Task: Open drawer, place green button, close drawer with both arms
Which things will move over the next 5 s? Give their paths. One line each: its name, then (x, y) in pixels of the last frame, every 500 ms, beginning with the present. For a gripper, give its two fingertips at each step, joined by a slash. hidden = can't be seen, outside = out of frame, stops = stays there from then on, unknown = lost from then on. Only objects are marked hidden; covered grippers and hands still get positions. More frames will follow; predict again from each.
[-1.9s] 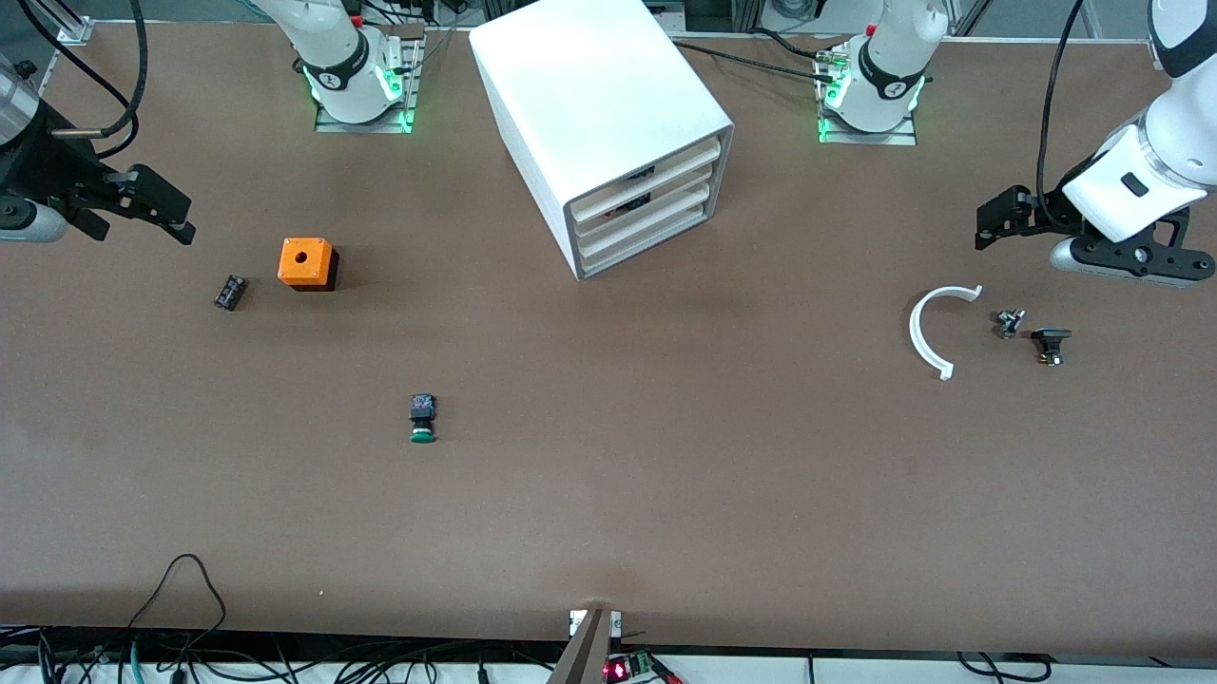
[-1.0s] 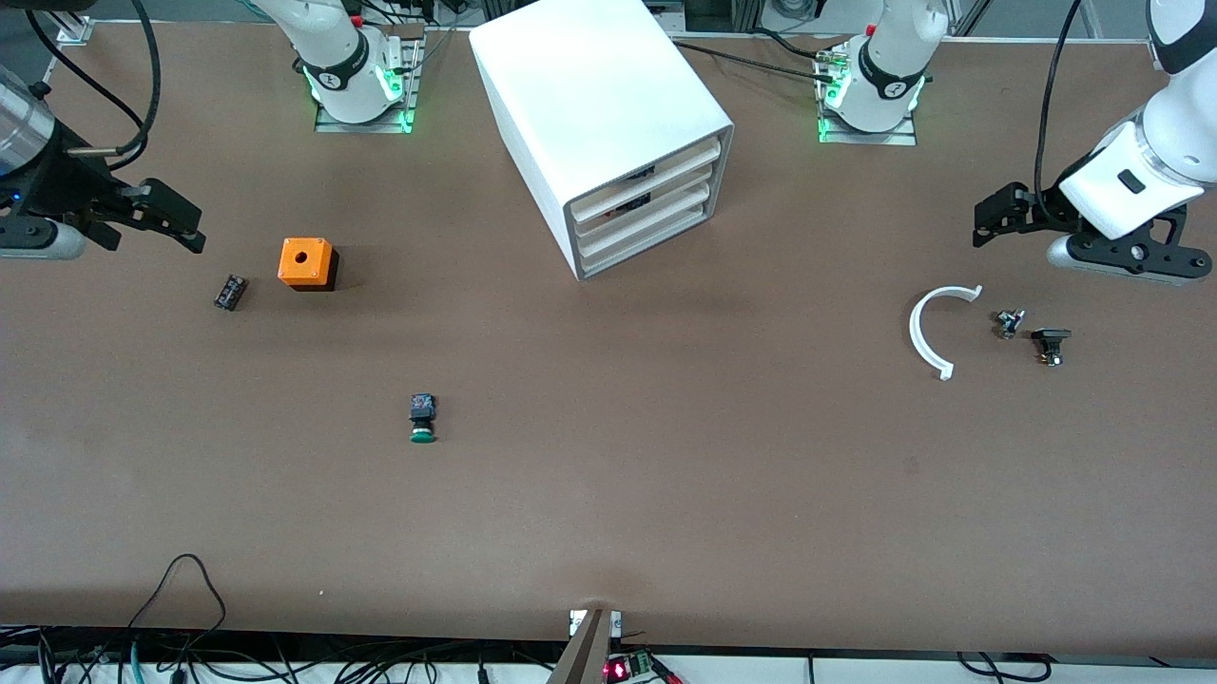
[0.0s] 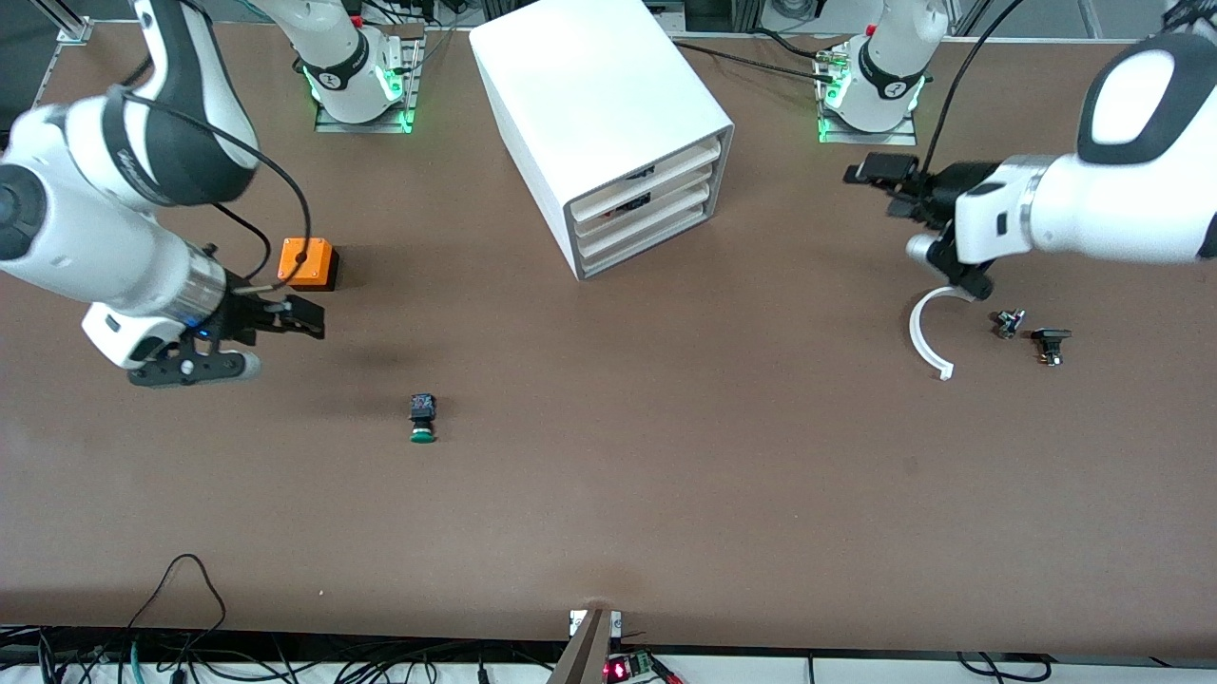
green push button: (422, 418) (422, 418) (422, 418) (422, 418) (422, 418) (422, 418) (419, 421) (405, 420) (403, 403) (424, 385) (478, 355)
white drawer: (614, 184) (614, 184) (614, 184) (614, 184) (614, 184) (614, 184) (614, 184) (618, 188) (645, 224) (664, 251) (664, 251)
robot's left gripper: (846, 177)/(885, 208) (773, 239)/(789, 271) (708, 238)/(721, 269) (685, 220)/(693, 243) (667, 215)/(671, 235) (663, 207)/(666, 222) (662, 203)/(664, 212) (664, 211)/(665, 215) (694, 255)/(695, 258) (714, 281)/(715, 285) (753, 283)/(763, 302)
robot's right gripper: (255, 339)/(318, 333) (319, 383)/(377, 375) (348, 401)/(401, 394) (383, 410)/(433, 403) (399, 406)/(444, 403) (412, 407)/(433, 406) (411, 409)/(432, 409) (398, 400)/(420, 405) (400, 377)/(423, 387) (428, 353)/(451, 368) (489, 318)/(510, 337)

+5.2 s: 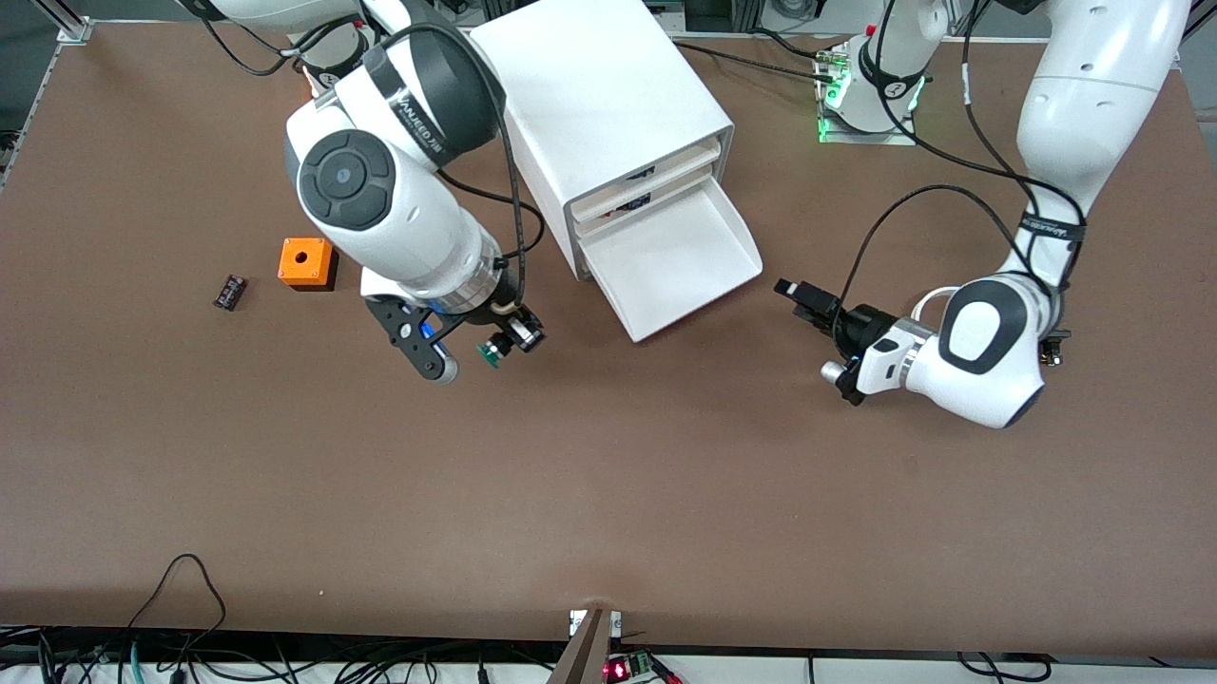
green push button: (502, 342) (598, 310) (661, 308) (668, 303) stops
robot's left gripper: (776, 285)/(793, 307) (823, 293)/(864, 311) (878, 321)/(936, 342) (880, 334)/(936, 352) (880, 334)/(936, 352) (880, 334)/(936, 352) (865, 338)/(923, 344) (816, 371)/(869, 366) (748, 371)/(796, 357) (703, 351)/(747, 333) (681, 329)/(724, 310)
robot's right gripper: (515, 315)/(533, 336) (614, 289)/(628, 312) (673, 291)/(684, 312) (678, 286)/(689, 305) (679, 285)/(689, 306) (664, 285)/(685, 331) (603, 335)/(637, 378) (494, 384)/(535, 424) (377, 405)/(430, 429) (266, 388)/(324, 398) (201, 321)/(268, 330)

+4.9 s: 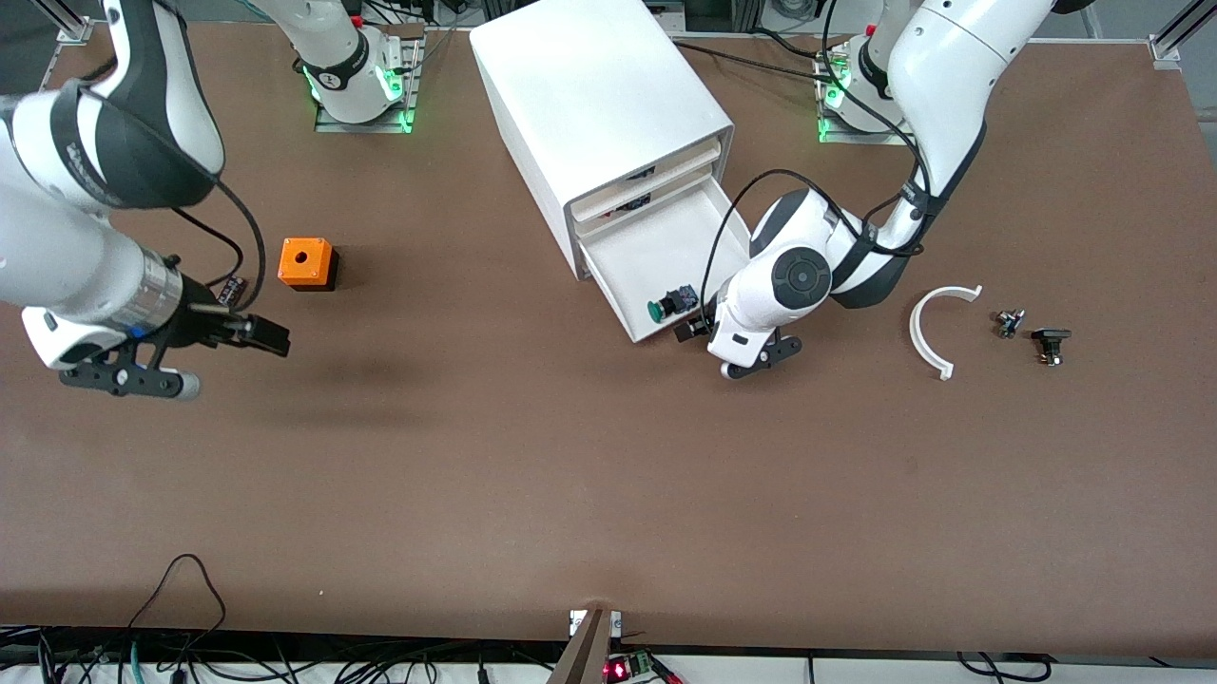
green push button: (671, 304) (670, 303) (650, 279) (635, 251) (625, 234) (620, 227) stops
white drawer: (664, 251) (662, 249) (644, 227) (629, 203) (619, 190) stops
robot's left gripper: (684, 331)/(728, 312) (678, 324)/(720, 306) (659, 298)/(702, 281) (644, 273)/(688, 258) (635, 256)/(679, 244) (629, 247)/(674, 236) (626, 244)/(671, 232) (648, 269)/(694, 254) (714, 293)/(770, 288) (798, 310)/(861, 320) (900, 295)/(969, 308)
robot's right gripper: (216, 338)/(280, 347) (159, 253)/(233, 263) (127, 232)/(204, 242) (107, 233)/(183, 246) (99, 247)/(175, 260) stops

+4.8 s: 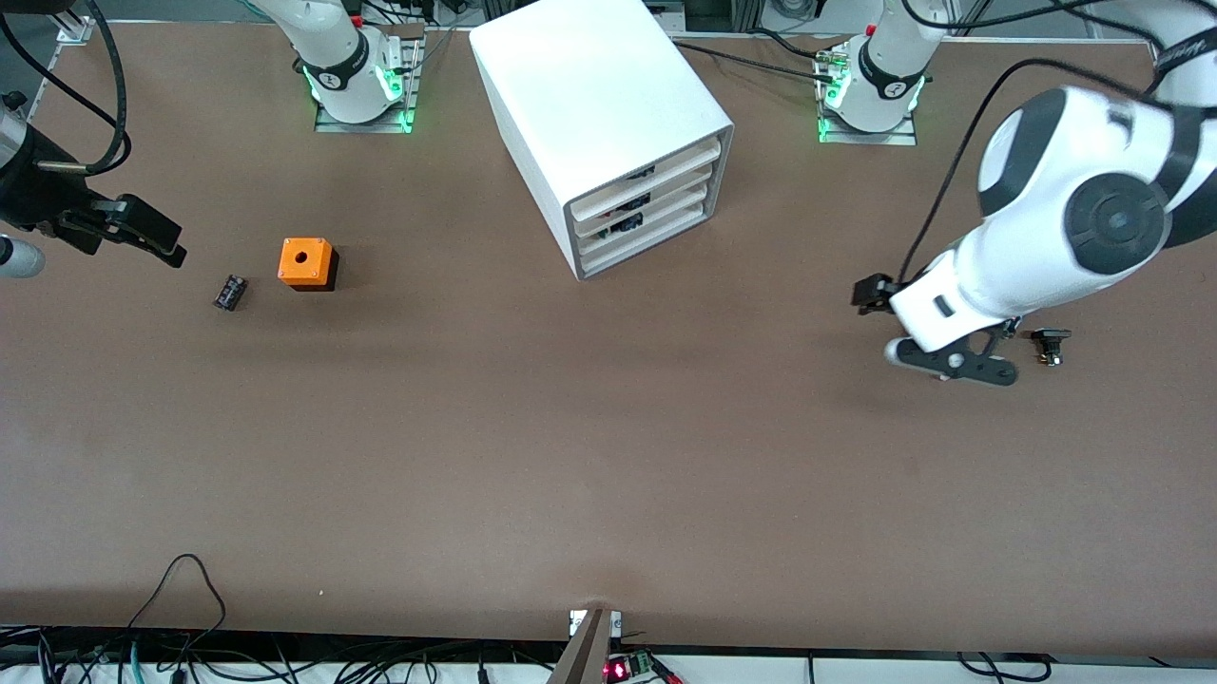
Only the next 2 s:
robot's left gripper: (863, 308)/(929, 322) (962, 261)/(1035, 268) (979, 235)/(1053, 240) (988, 241)/(1062, 247) (992, 257)/(1067, 265)

